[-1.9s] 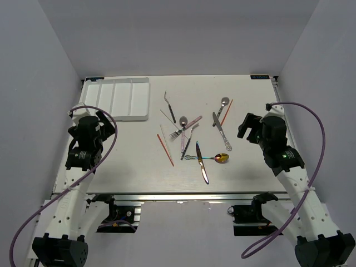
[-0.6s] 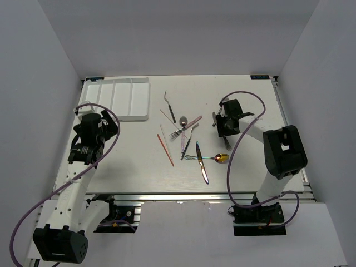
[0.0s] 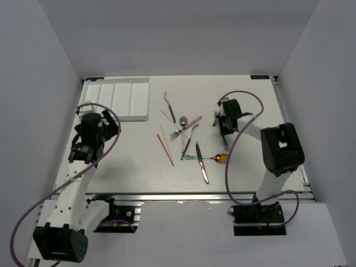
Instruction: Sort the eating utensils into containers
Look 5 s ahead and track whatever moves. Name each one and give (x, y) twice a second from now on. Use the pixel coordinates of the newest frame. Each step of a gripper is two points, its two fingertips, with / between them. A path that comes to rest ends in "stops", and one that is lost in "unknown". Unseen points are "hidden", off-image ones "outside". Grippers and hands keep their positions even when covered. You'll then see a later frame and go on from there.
ornate silver knife: (221, 131) (205, 117) (187, 121) (169, 125) (154, 110) (137, 85) (139, 94) (141, 99) stops
robot's left gripper: (96, 134)/(114, 124) (134, 109)/(144, 104) (158, 115)/(168, 110) (163, 114)/(163, 113) (154, 104)/(154, 104) (133, 71)/(133, 71) (140, 82)/(140, 82) (132, 87)/(145, 83) (114, 96)/(131, 87) (109, 138)/(127, 131) (108, 137)/(127, 130)
robot's right gripper: (222, 133)/(222, 133) (200, 122)/(201, 121) (174, 125)/(175, 125) (165, 130)/(166, 130) (170, 122)/(186, 117) (195, 121)/(211, 118) (193, 130)/(209, 126) (194, 128)/(210, 124) (205, 129)/(219, 128) (199, 156)/(209, 153) (201, 169)/(207, 167)

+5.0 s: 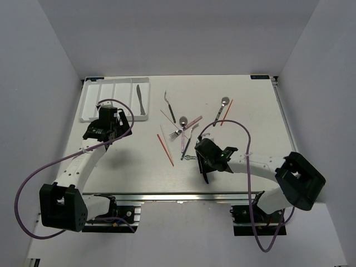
iridescent knife: (202, 163) (200, 160) (196, 149) (183, 142) (167, 116) (142, 88) (139, 95) (136, 100) stops
robot's left gripper: (108, 137)/(127, 130) (109, 136)/(127, 130) (156, 129)/(168, 126) (175, 133)/(184, 131) (173, 116)/(173, 116) (136, 76)/(136, 76) (132, 87)/(143, 84) (121, 76)/(138, 69) (111, 137)/(129, 131) stops
robot's right gripper: (201, 168)/(207, 167) (201, 166)/(203, 166) (195, 153)/(197, 152) (184, 146)/(186, 146) (181, 142)/(197, 138) (198, 139)/(215, 137) (199, 143)/(216, 140) (202, 140)/(219, 139) (207, 137)/(221, 143) (207, 149)/(218, 156) (207, 155)/(209, 157)

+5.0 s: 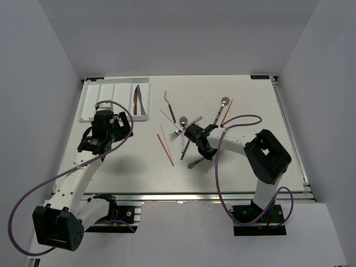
ornate iridescent spoon: (207, 156) (214, 158) (196, 145) (185, 139) (165, 120) (134, 95) (123, 86) (122, 94) (119, 101) stops
robot's left gripper: (111, 134)/(130, 128) (126, 132)/(143, 127) (168, 133)/(180, 129) (177, 130)/(183, 128) (167, 111)/(169, 110) (125, 79)/(127, 79) (115, 68)/(117, 69) (117, 79)/(119, 80) (111, 88)/(127, 91) (95, 75)/(115, 68) (104, 130)/(122, 123)
robot's right gripper: (207, 155)/(209, 157) (215, 158)/(215, 158) (195, 143)/(195, 143) (177, 141)/(177, 141) (178, 134)/(192, 132) (202, 132)/(217, 133) (201, 138)/(216, 137) (201, 139)/(215, 138) (200, 137)/(215, 136) (210, 118)/(225, 121) (216, 110)/(228, 112)

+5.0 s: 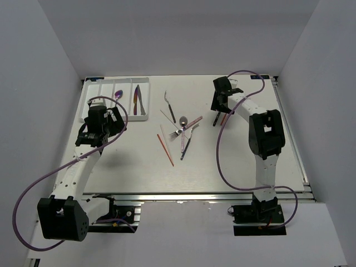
dark-handled silver spoon: (221, 111) (219, 111) (194, 109) (178, 113) (157, 99) (136, 93) (120, 96) (123, 98) (125, 100) stops
robot's left gripper: (104, 130)/(122, 123) (106, 128)/(124, 121) (147, 112)/(160, 106) (175, 112)/(183, 108) (175, 103)/(176, 103) (122, 76)/(123, 76) (118, 87)/(119, 87) (111, 89)/(126, 87) (97, 90)/(116, 82) (105, 127)/(123, 120) (106, 126)/(124, 119)
robot's right gripper: (216, 110)/(228, 112) (217, 113)/(220, 114) (208, 116)/(209, 116) (179, 120)/(180, 120) (174, 119)/(187, 116) (202, 120)/(216, 121) (202, 131)/(216, 131) (201, 130)/(214, 131) (183, 129)/(189, 129) (182, 136)/(186, 136) (182, 138)/(184, 138)

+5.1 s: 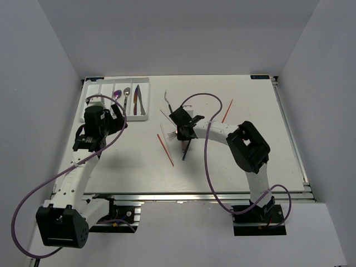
pink-handled spoon: (181, 134) (179, 134) (176, 126) (167, 121) (161, 124) (160, 123) (157, 113) (129, 84) (118, 88) (120, 98) (120, 98)
pink-handled fork: (185, 127) (184, 126) (194, 123) (194, 123) hidden hidden (194, 123) stops
robot's left gripper: (106, 125)/(124, 119) (107, 125)/(125, 119) (109, 125)/(126, 119) (154, 124)/(163, 119) (156, 121)/(166, 116) (161, 121)/(164, 119) (160, 114)/(161, 113) (124, 84)/(125, 84) (119, 88)/(120, 88) (110, 91)/(126, 91) (94, 92)/(113, 84)
robot's right gripper: (182, 138)/(184, 138) (179, 141)/(180, 141) (176, 129)/(177, 130) (169, 125)/(170, 126) (162, 129)/(163, 129) (161, 130)/(162, 130) (160, 126)/(169, 125) (198, 120)/(209, 122) (200, 126)/(211, 126) (200, 123)/(212, 124) (202, 117)/(219, 119)

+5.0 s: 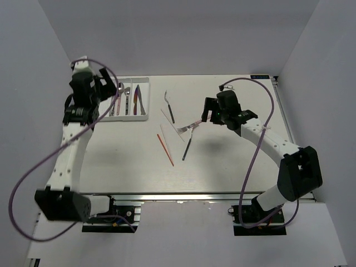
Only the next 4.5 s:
dark-handled fork: (190, 142) (190, 142) (188, 141) (188, 141) (188, 141) (190, 142) (175, 132) (171, 129) (168, 132) (165, 131)
robot's left gripper: (94, 92)/(113, 84) (100, 132)/(118, 124) (102, 130)/(120, 123) (103, 131)/(121, 123) (104, 131)/(122, 124) (118, 128)/(133, 121) (168, 133)/(180, 130) (167, 130)/(179, 128) (159, 123)/(171, 120) (167, 125)/(170, 124)
robot's right gripper: (202, 117)/(219, 119) (192, 134)/(201, 134) (190, 143)/(196, 144) (183, 138)/(193, 139) (186, 143)/(192, 144) (193, 147)/(193, 147) (175, 135)/(175, 135) (171, 133)/(171, 133) (168, 137)/(168, 136) (165, 135)/(165, 135)

